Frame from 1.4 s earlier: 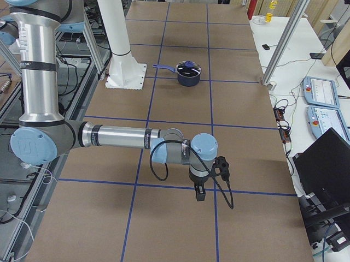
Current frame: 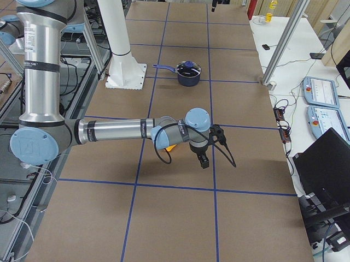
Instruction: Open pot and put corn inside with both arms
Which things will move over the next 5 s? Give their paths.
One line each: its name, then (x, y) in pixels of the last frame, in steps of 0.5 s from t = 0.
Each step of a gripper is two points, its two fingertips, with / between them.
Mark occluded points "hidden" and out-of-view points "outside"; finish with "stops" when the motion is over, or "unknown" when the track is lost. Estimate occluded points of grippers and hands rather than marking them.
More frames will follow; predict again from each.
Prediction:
robot's left gripper: (214, 8)/(212, 12) (215, 26)/(213, 31) (211, 39)/(207, 45) (207, 50)/(202, 56) (202, 54)/(197, 59) (196, 58)/(190, 63) (193, 61)/(187, 66) (191, 62)/(186, 67) (190, 63)/(186, 68) (189, 62)/(186, 66) (190, 59)/(186, 63)
robot's right gripper: (196, 149)/(203, 165) (187, 141)/(195, 155) (180, 136)/(190, 149) (177, 133)/(186, 145) (174, 133)/(184, 144) (172, 133)/(182, 144) (172, 133)/(181, 144) (171, 133)/(181, 144) (171, 133)/(180, 144) (170, 133)/(179, 144) (169, 136)/(178, 146)

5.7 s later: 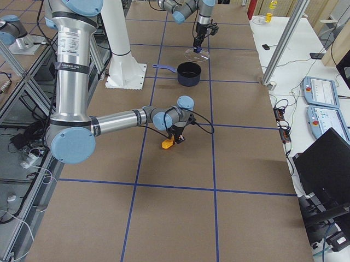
glass pot lid with blue knob: (197, 55) (202, 48) (203, 42) (202, 39) stops
yellow corn cob: (171, 140) (174, 139) (185, 112) (187, 90) (186, 70) (184, 65) (184, 65) (183, 65) (185, 68) (188, 73) (190, 76)
robot's left gripper: (198, 49)/(195, 53) (203, 42)/(200, 45) (205, 36)/(201, 39) (205, 32)/(200, 34) (204, 29)/(200, 31) (205, 32)/(200, 34) (204, 32)/(199, 34) (204, 31)/(198, 34) (205, 29)/(199, 32) (208, 24)/(202, 27) (211, 17)/(206, 20)
robot's right gripper: (169, 138)/(175, 144) (172, 138)/(176, 142) (186, 111)/(189, 115) (187, 85)/(190, 89) (185, 69)/(187, 73) (183, 64)/(185, 68) (183, 63)/(185, 67) (183, 64)/(185, 68) (181, 65)/(182, 69) (184, 58)/(186, 68) (196, 62)/(198, 74)

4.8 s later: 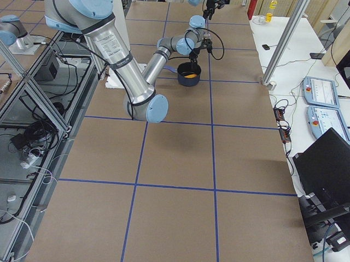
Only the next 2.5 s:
robot's left gripper: (209, 20)/(204, 23) (213, 10)/(209, 14) outside/(211, 3) outside outside outside
robot's right gripper: (190, 60)/(192, 70) (205, 72)/(207, 83) (216, 97)/(219, 110) (224, 114)/(228, 128) (211, 147)/(215, 164) (190, 161)/(191, 179)

